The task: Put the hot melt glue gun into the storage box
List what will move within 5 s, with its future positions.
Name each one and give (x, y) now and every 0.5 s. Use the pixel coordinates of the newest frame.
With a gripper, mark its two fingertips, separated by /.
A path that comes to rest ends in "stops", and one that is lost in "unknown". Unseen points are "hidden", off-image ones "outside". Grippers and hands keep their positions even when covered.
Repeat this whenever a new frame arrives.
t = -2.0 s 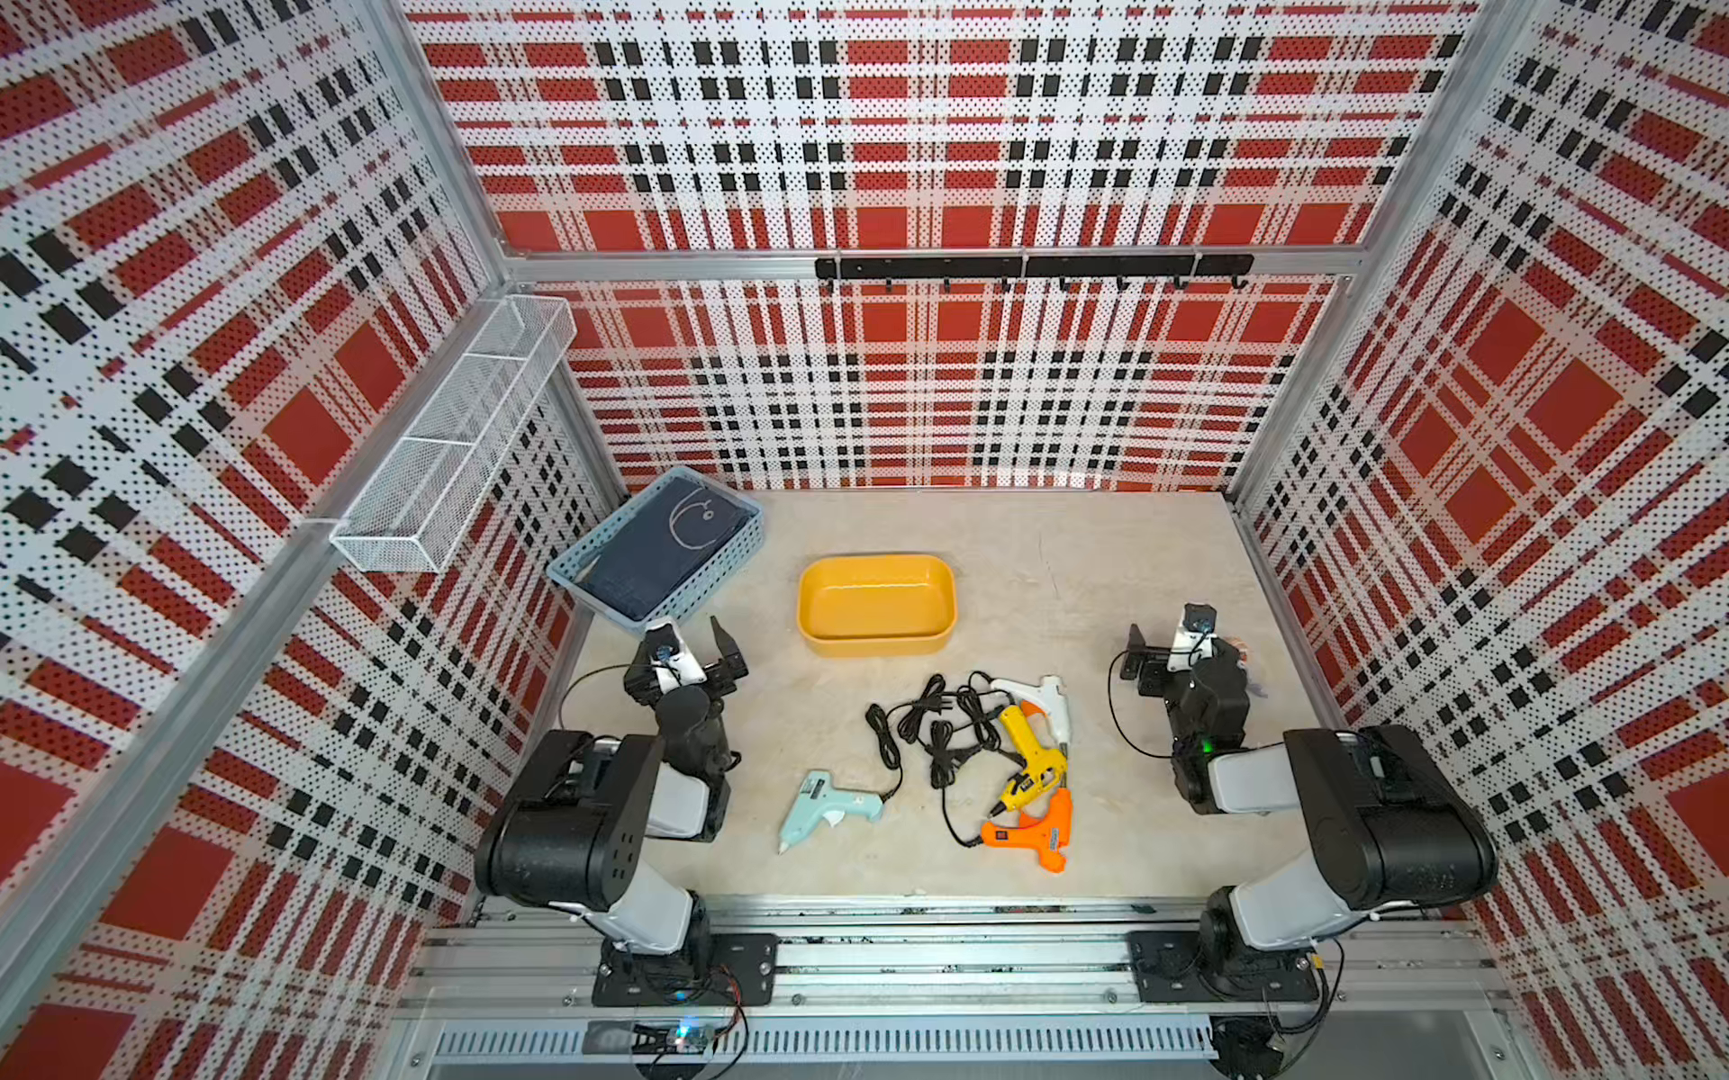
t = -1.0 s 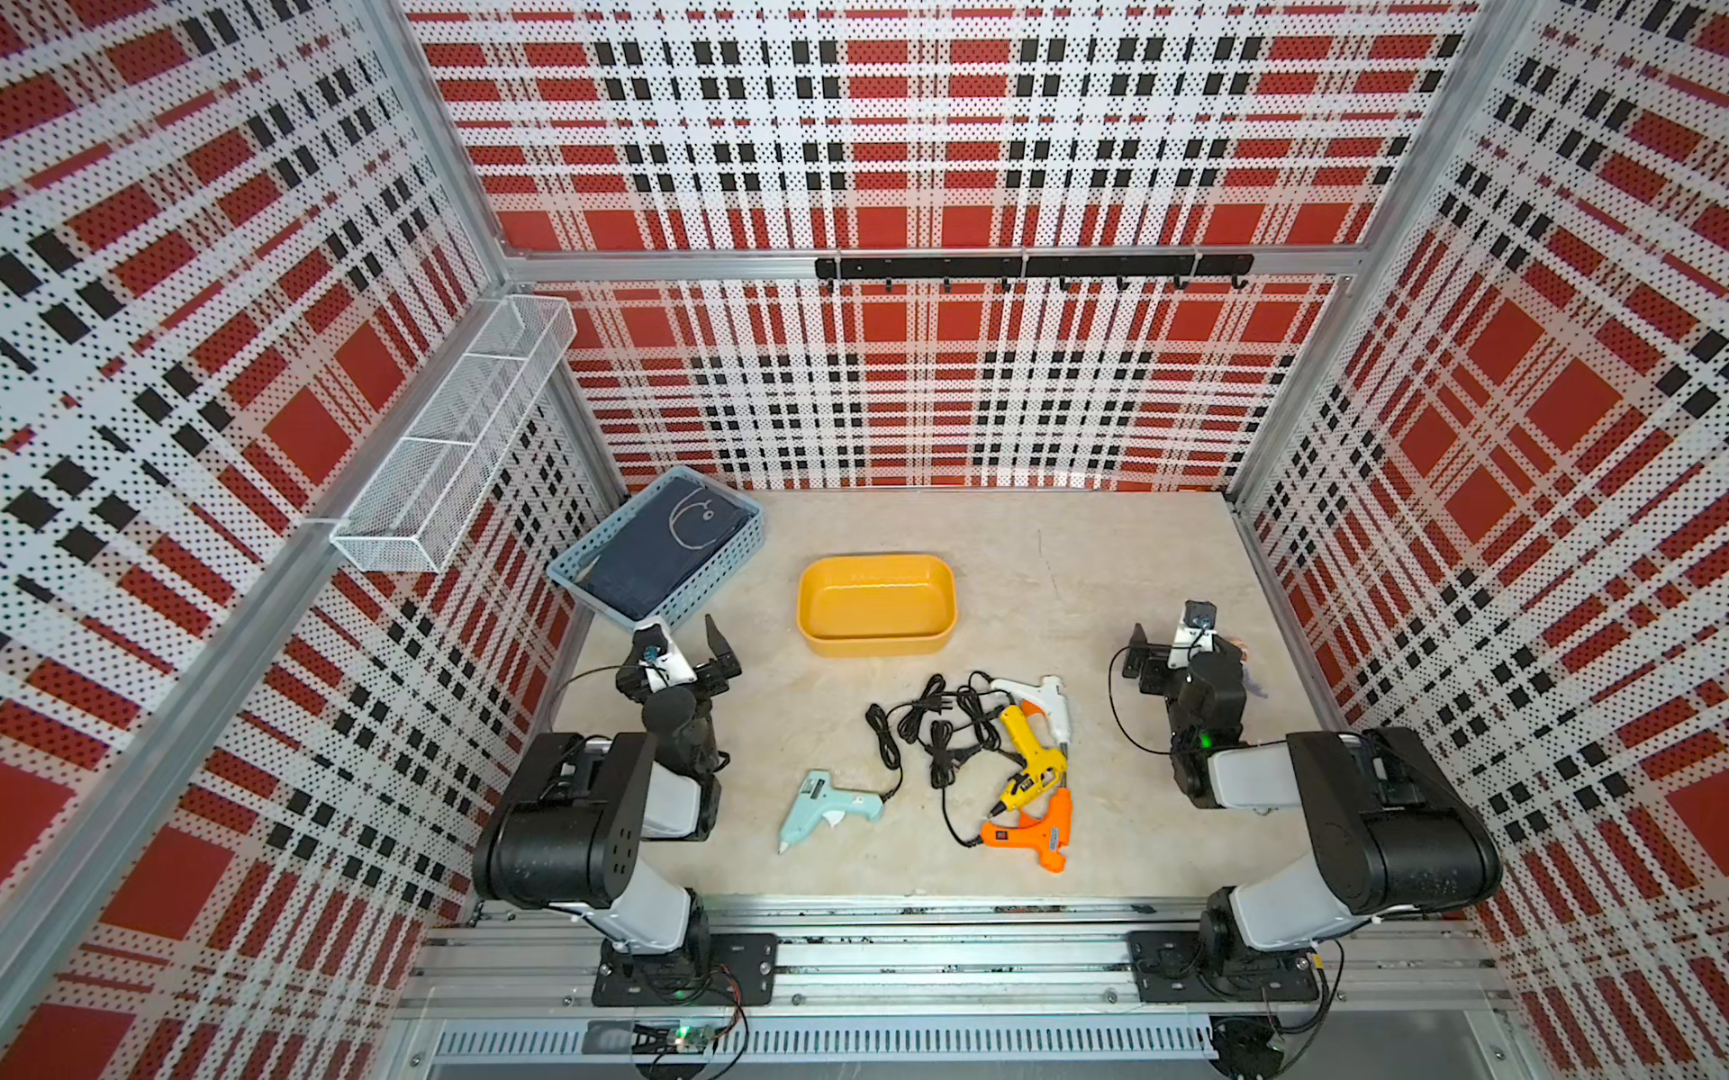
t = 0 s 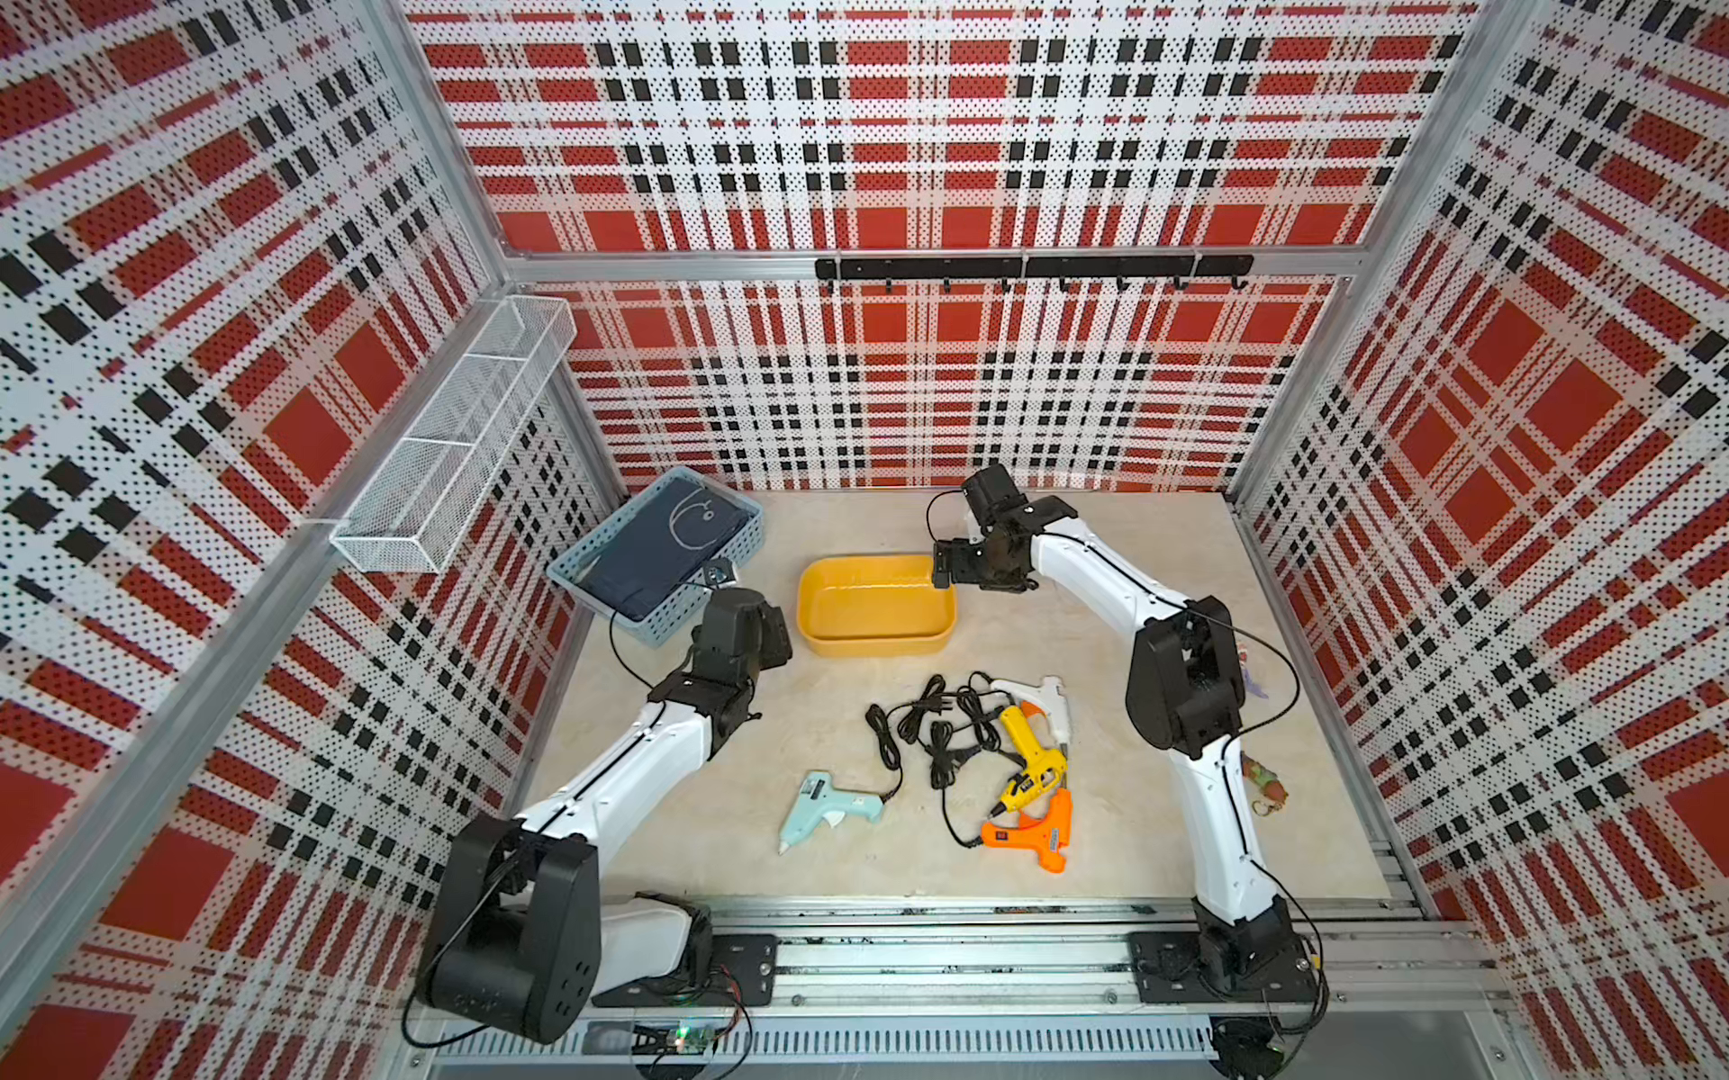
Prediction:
yellow storage box: (875, 602) (878, 602) (903, 608) (928, 610) stops
mint green glue gun: (824, 807) (824, 807) (824, 807) (824, 807) (824, 815) (824, 836) (824, 837) (824, 837) (854, 748) (886, 638) (915, 580)
robot's left gripper: (727, 628)/(773, 616) (729, 645)/(774, 633) (746, 660)/(785, 650) (774, 716)/(820, 707) (788, 795)/(842, 793) (784, 807)/(844, 807) (777, 850)/(838, 847) (784, 866)/(824, 867) (822, 790)/(844, 792) (832, 613)/(858, 612) (875, 613)/(900, 616)
robot's right gripper: (936, 577)/(990, 581) (942, 605)/(980, 609) (964, 616)/(975, 616) (982, 607)/(1032, 602) (998, 556)/(1061, 553) (1007, 581)/(1070, 577) (1006, 581)/(1069, 577) (1006, 585)/(1069, 581) (1006, 585)/(1069, 581) (1014, 600)/(1077, 596) (1046, 593)/(1111, 594)

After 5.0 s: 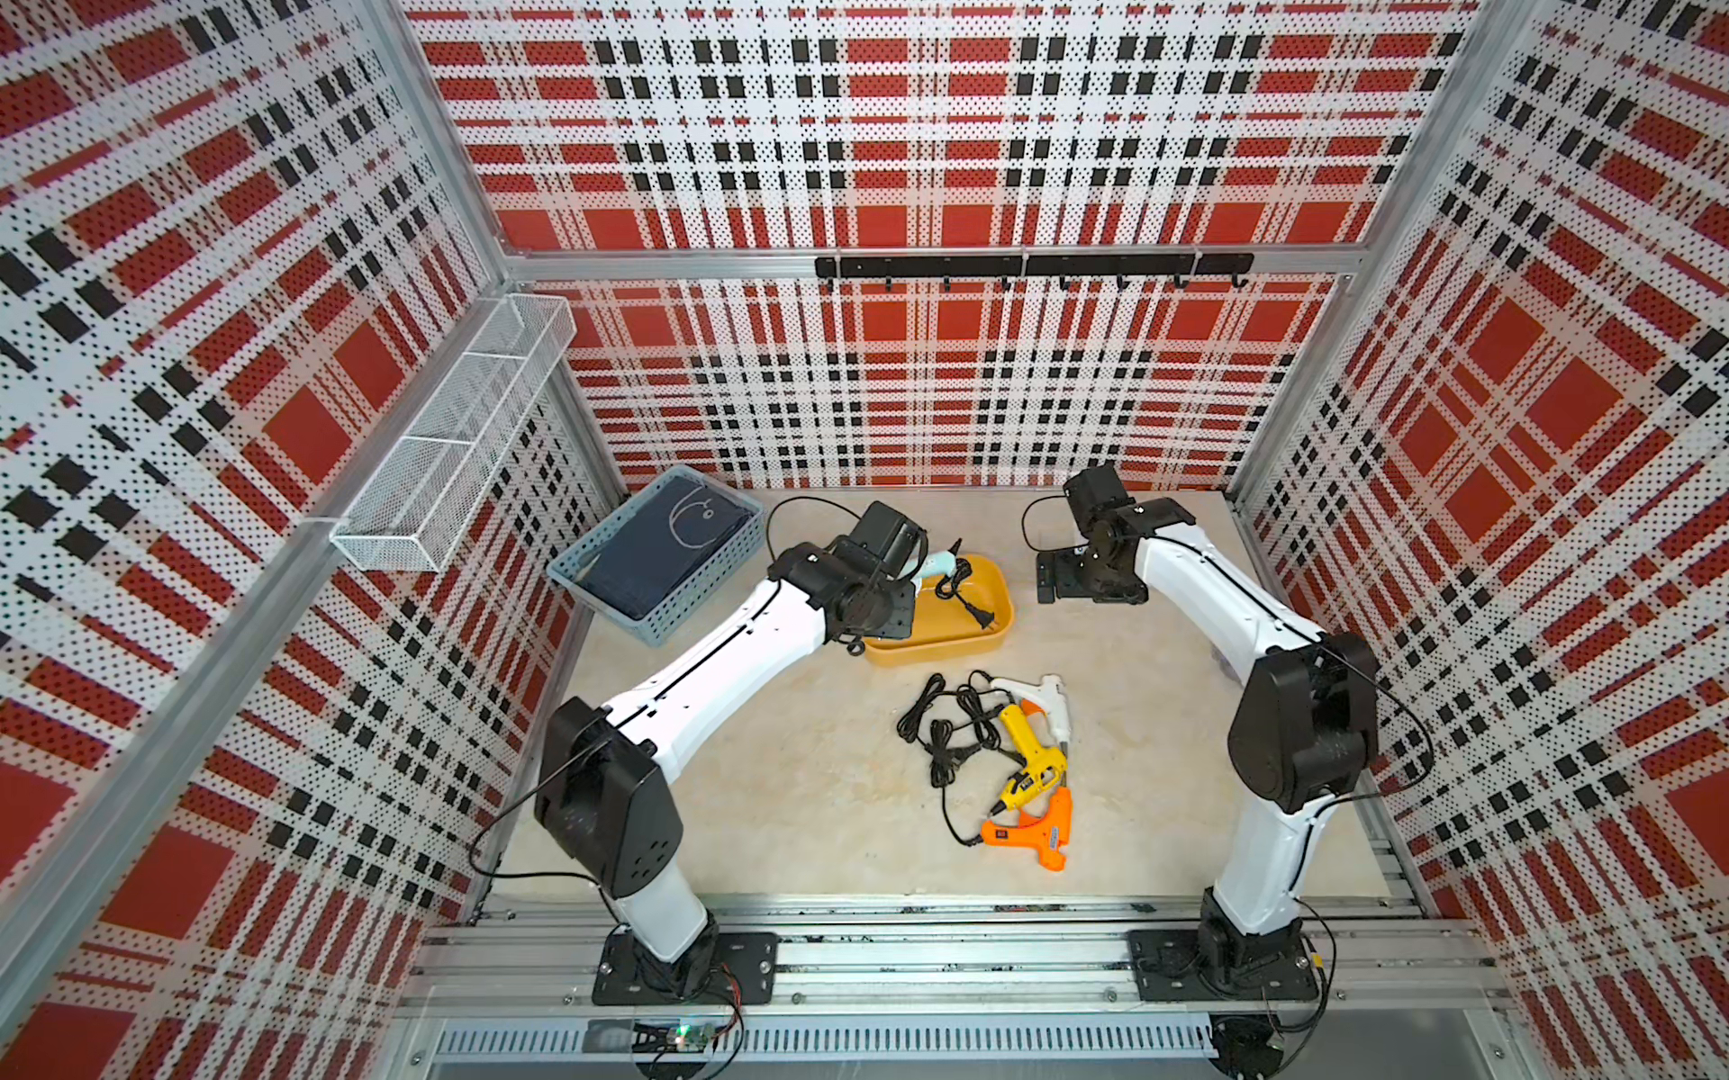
mint green glue gun: (913, 578) (934, 606) (926, 614) stops
yellow glue gun: (1029, 764) (1029, 764) (1029, 764) (1029, 764) (1029, 764) (1029, 764) (1027, 751) (1050, 650) (1002, 584) (972, 556) (940, 616)
robot's left gripper: (873, 613)/(898, 615) (900, 625)/(921, 631) (892, 629)/(912, 635) (871, 611)/(928, 628) (824, 554)/(892, 557) (780, 594)/(845, 588) (756, 597)/(821, 586) (751, 599)/(816, 588) (740, 616)/(805, 603) (721, 621)/(786, 604) (713, 624)/(778, 607)
robot's right gripper: (1045, 593)/(1110, 593) (1054, 603)/(1120, 604) (1065, 623)/(1132, 625) (1065, 625)/(1133, 631) (1005, 717)/(1071, 714) (996, 741)/(1036, 731) (1006, 718)/(1026, 710) (1030, 598)/(1053, 585) (979, 535)/(995, 515) (952, 511)/(970, 494) (941, 568)/(963, 569)

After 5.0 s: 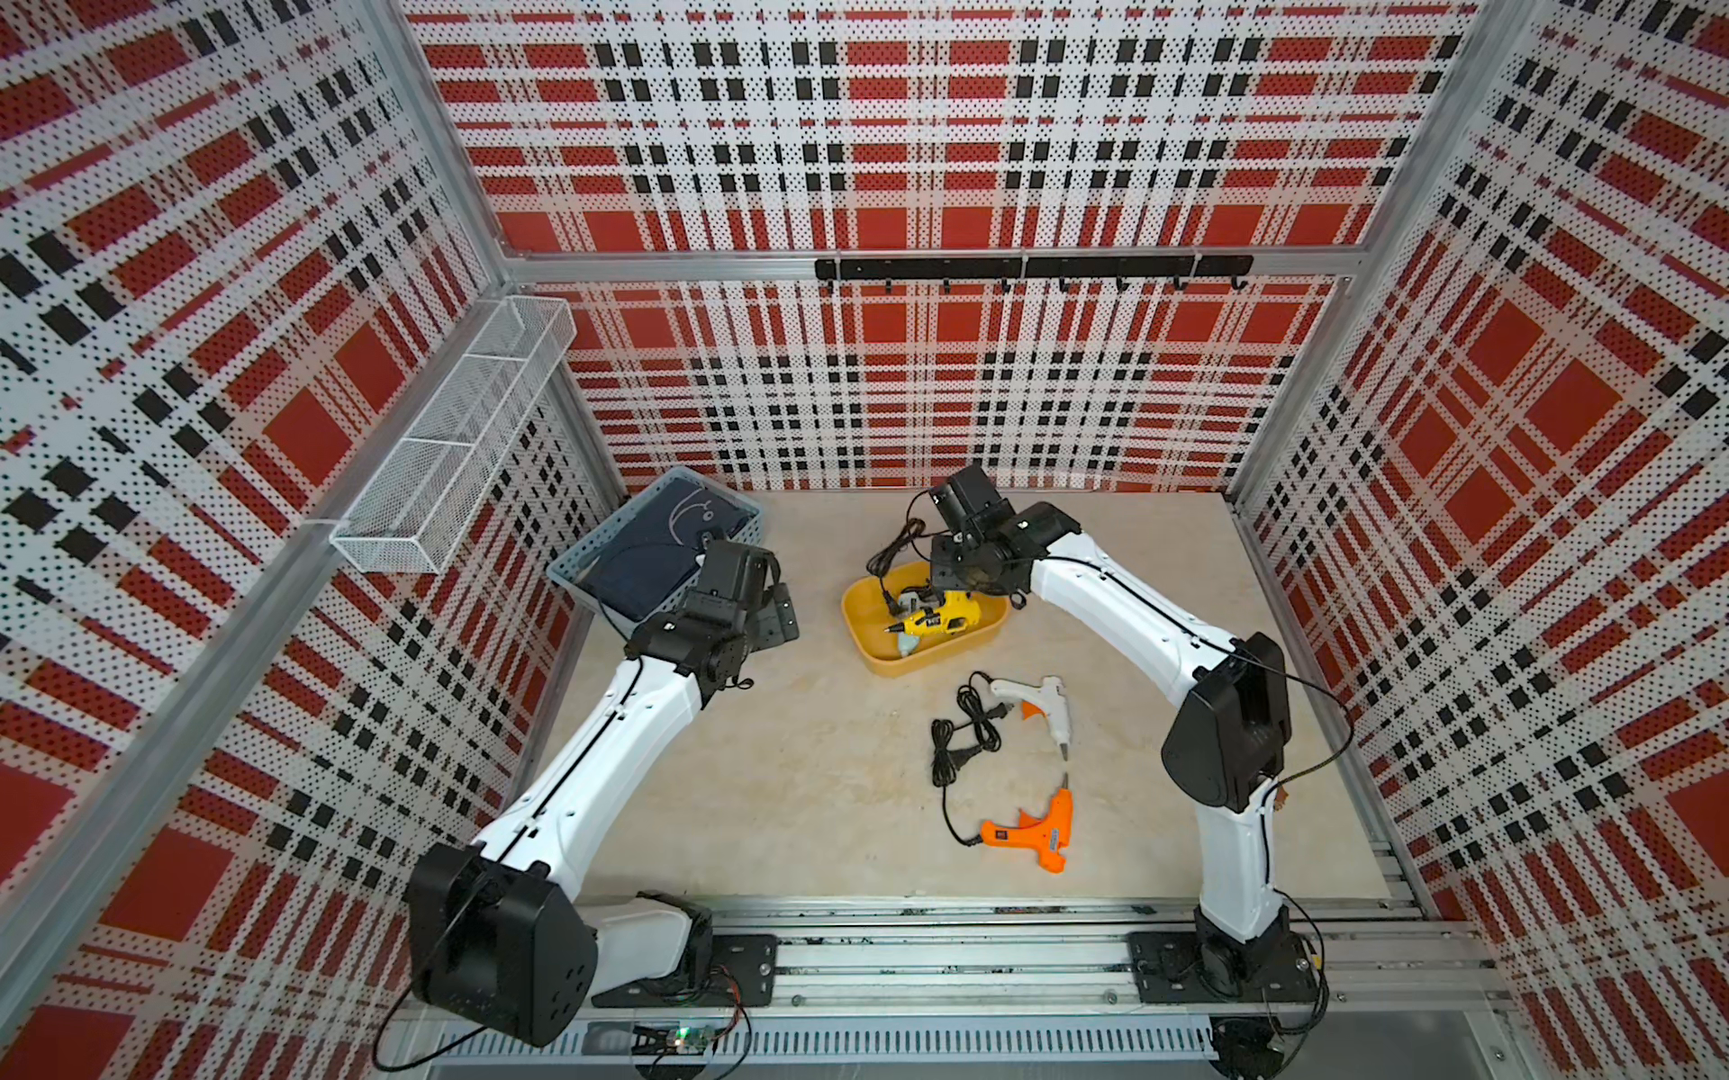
yellow glue gun: (940, 616) (920, 611) (904, 618) stops
white glue gun: (1040, 705) (1040, 705) (1040, 705) (1040, 705) (1040, 705) (1040, 705) (1040, 705) (1040, 705) (1040, 705) (1042, 688) (1055, 567)
robot's left gripper: (713, 624)/(778, 607) (708, 631)/(772, 614) (691, 628)/(757, 608) (687, 630)/(753, 610) (684, 630)/(750, 612) (692, 632)/(759, 615) (771, 635)/(836, 630) (813, 646)/(877, 644) (810, 644)/(876, 642) (805, 644)/(870, 640) (791, 641)/(857, 635)
robot's right gripper: (941, 568)/(963, 569) (942, 575)/(961, 588) (937, 602)/(950, 620) (930, 610)/(940, 629) (917, 582)/(942, 623) (928, 549)/(966, 589) (1032, 620)/(1085, 647) (1038, 708)/(1092, 719) (1038, 723)/(1079, 719) (1054, 720)/(1073, 719) (1066, 597)/(1090, 599)

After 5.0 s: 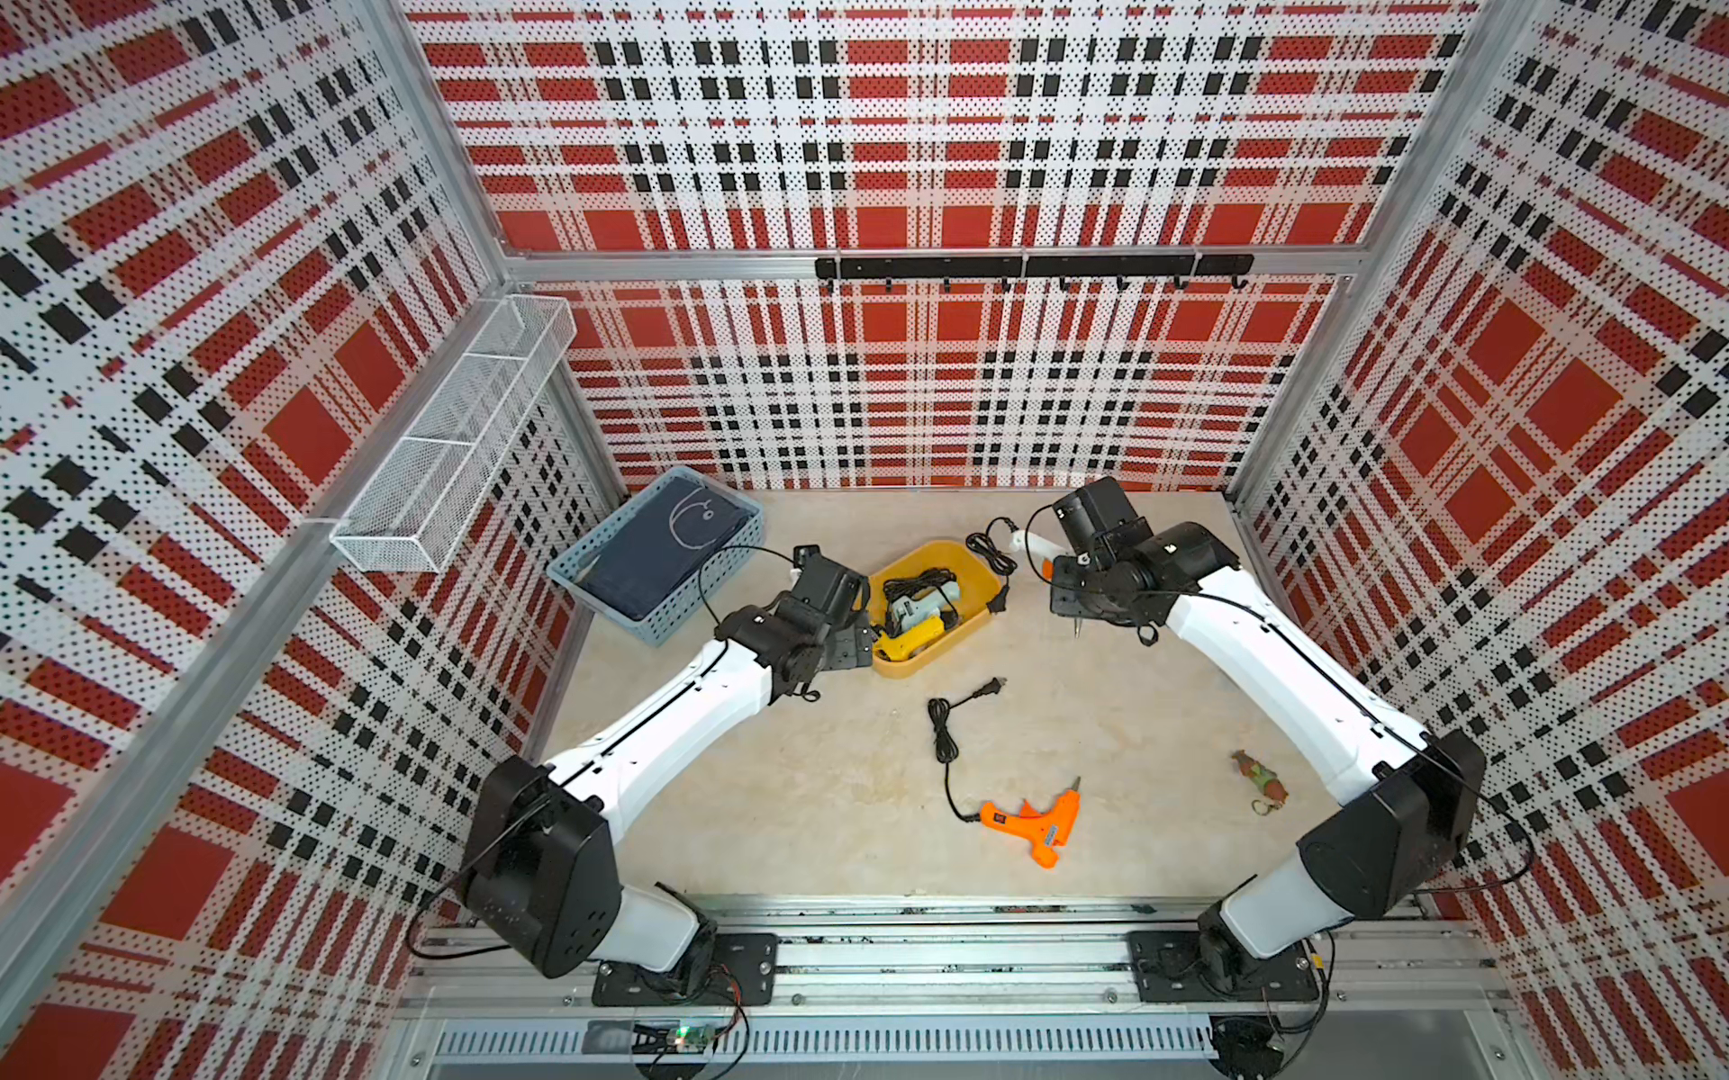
white glue gun: (1056, 559) (1005, 560) (964, 590) (934, 596) (932, 609) stops
robot's left gripper: (790, 641)/(855, 635) (761, 642)/(828, 630) (748, 646)/(814, 631) (738, 655)/(805, 638) (726, 663)/(794, 644) (725, 665)/(793, 647) (730, 666)/(796, 649) (899, 712)/(961, 734) (1002, 775)/(1039, 847) (994, 766)/(1008, 843) (1001, 780)/(1005, 847)
robot's right gripper: (1066, 593)/(1089, 595) (1005, 591)/(1025, 599) (958, 615)/(974, 629) (913, 611)/(924, 628) (918, 618)/(930, 635) (925, 612)/(954, 647) (939, 574)/(973, 607) (1122, 624)/(1159, 661) (1159, 682)/(1197, 722) stops

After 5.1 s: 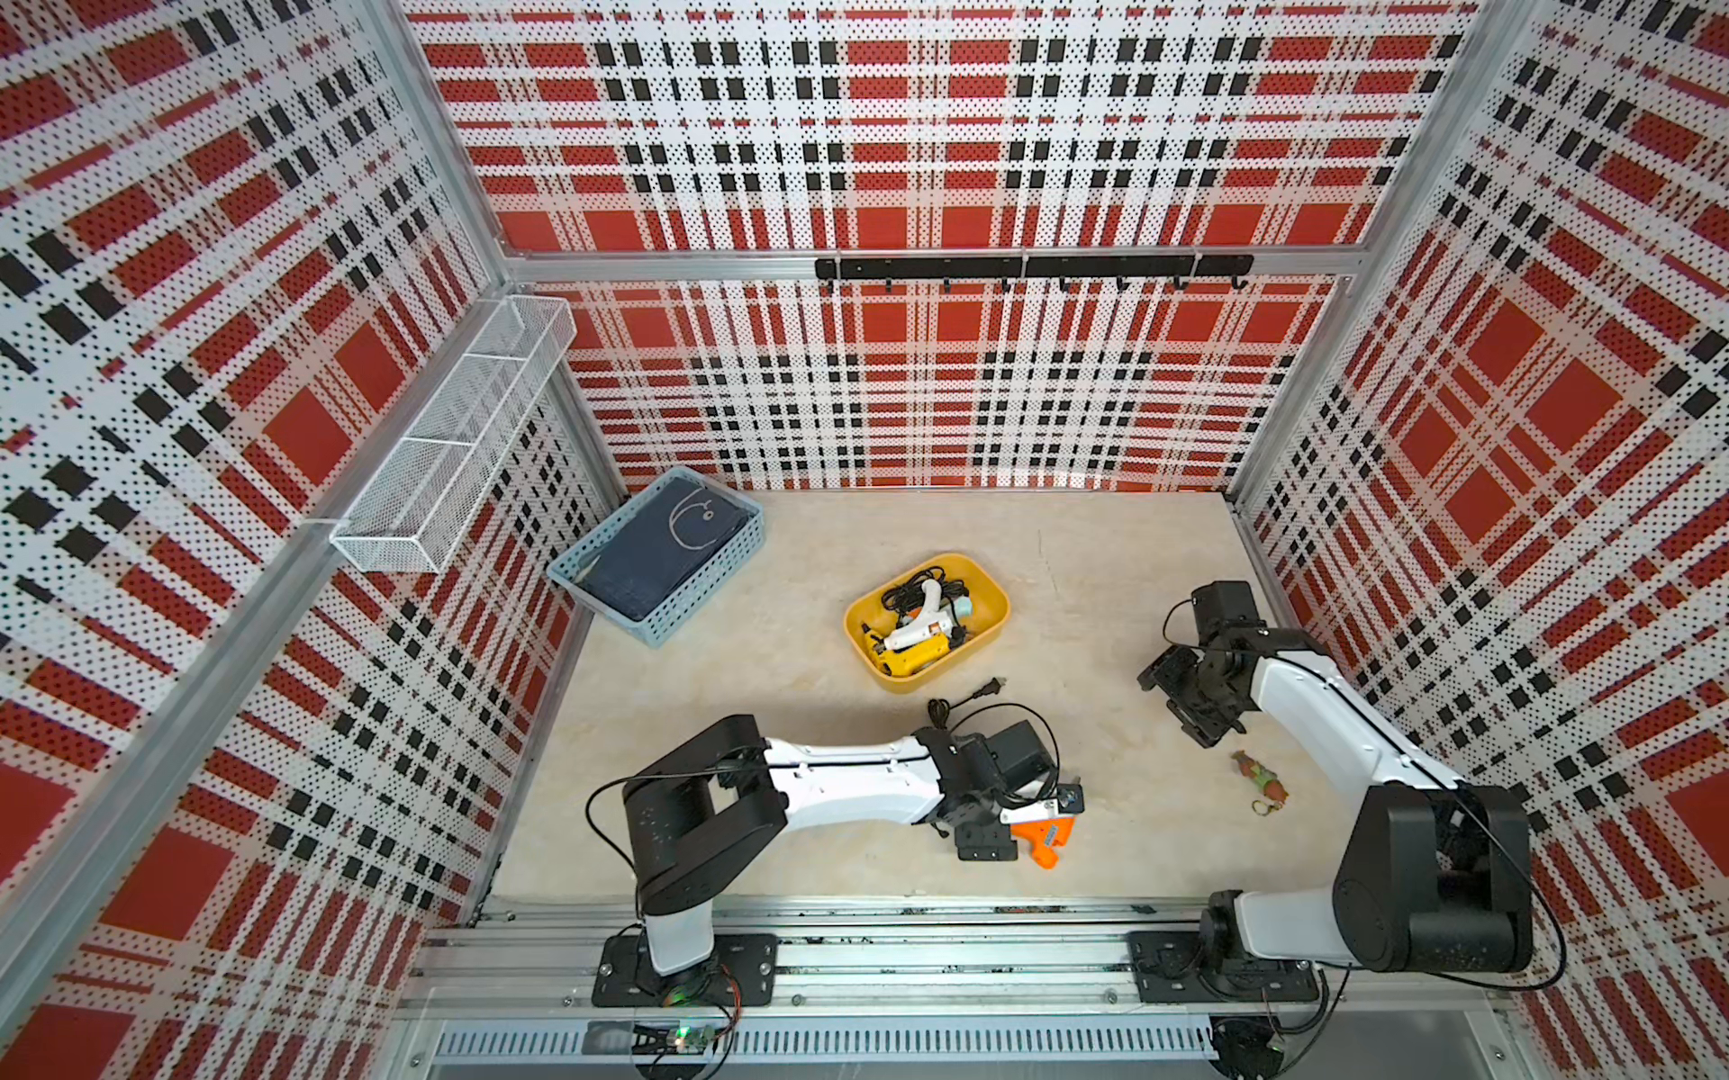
orange glue gun: (1037, 823) (1037, 822) (1037, 815) (980, 499) (929, 493) (907, 499) (916, 472) (918, 544) (918, 589) stops
robot's left gripper: (999, 782)/(1002, 846) (1007, 800)/(1009, 851) (1016, 815)/(1017, 826) (953, 482)/(965, 482) (947, 510)/(953, 501) (922, 491)/(924, 480) (940, 482)/(942, 471) (924, 561)/(926, 551) (922, 590)/(920, 579) stops

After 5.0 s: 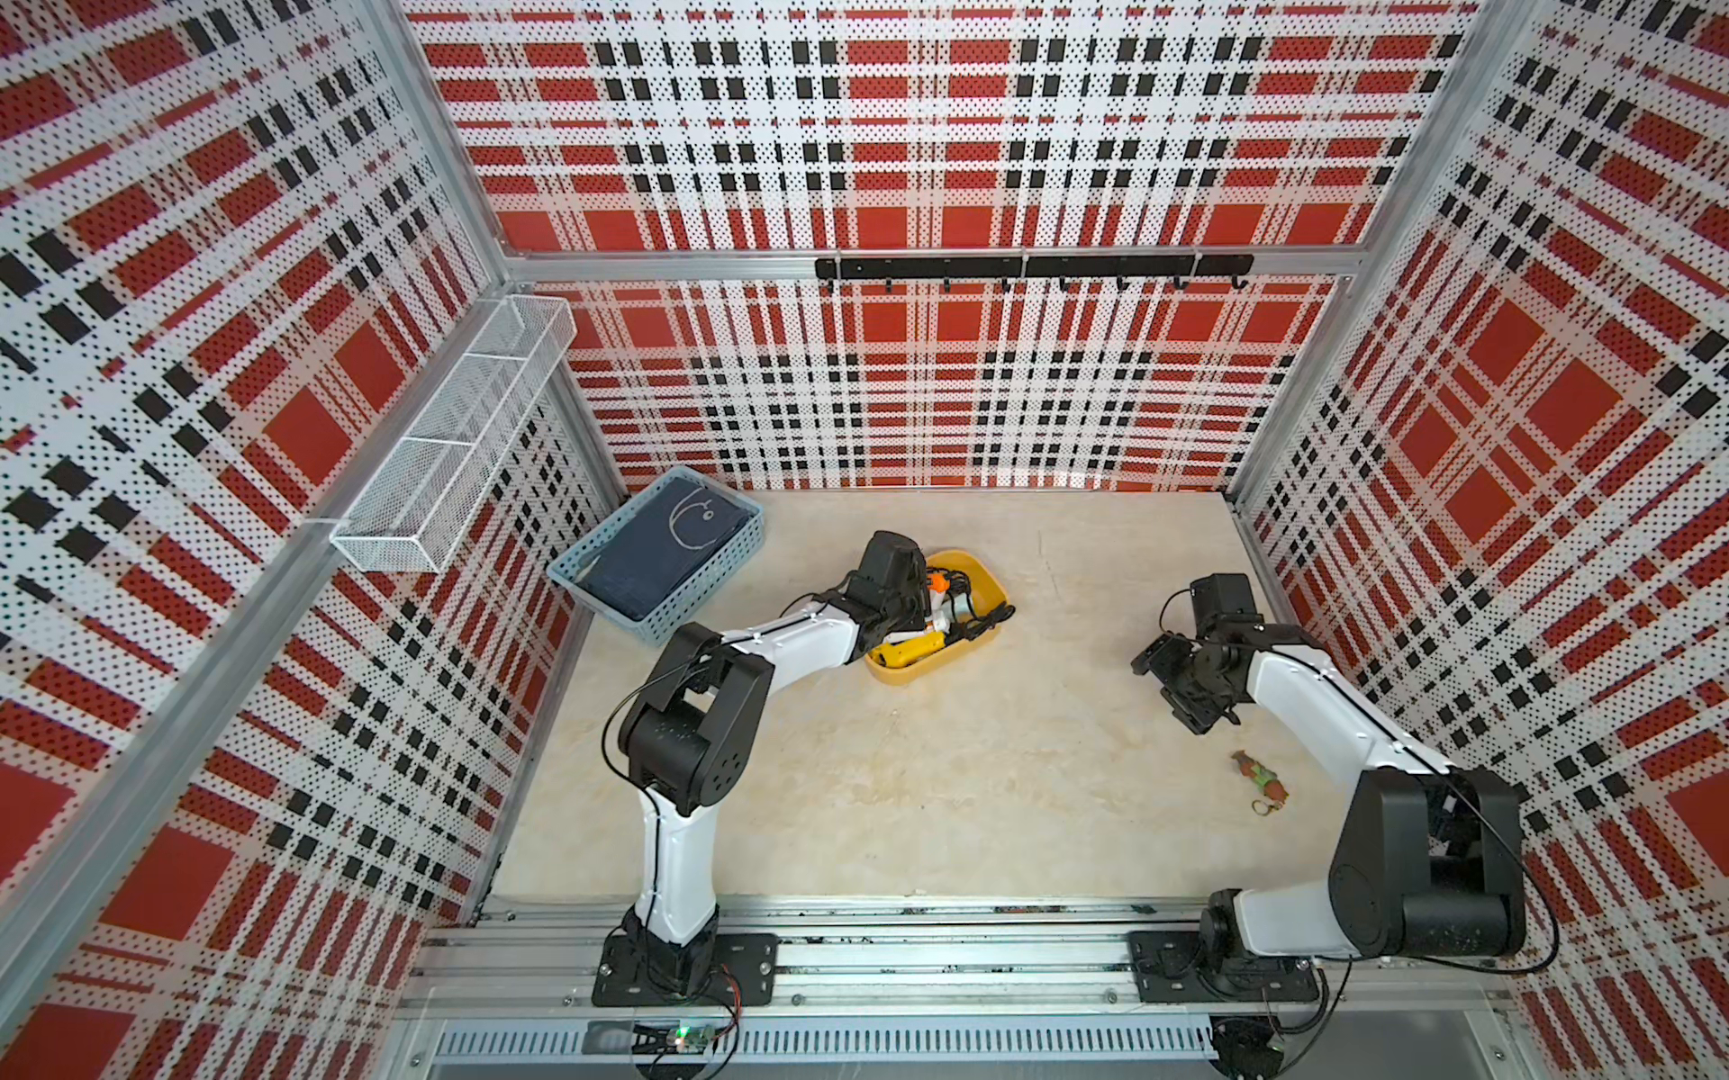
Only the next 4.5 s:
orange glue gun: (918, 586) (916, 586) (912, 586) (909, 587) (904, 589) (899, 592) (897, 596) stops
robot's left gripper: (924, 590)/(921, 572) (923, 598)/(920, 559) (915, 589)/(911, 548) (863, 578)/(845, 515) (724, 643)/(693, 582) (699, 683)/(672, 620) (695, 690)/(670, 627) (694, 694)/(668, 631) stops
robot's right gripper: (1138, 671)/(1175, 712) (1116, 633)/(1157, 671) (965, 551)/(1008, 568) (933, 543)/(972, 554) (913, 561)/(957, 563) (895, 575)/(934, 566) (900, 605)/(937, 597) (883, 596)/(922, 592) stops

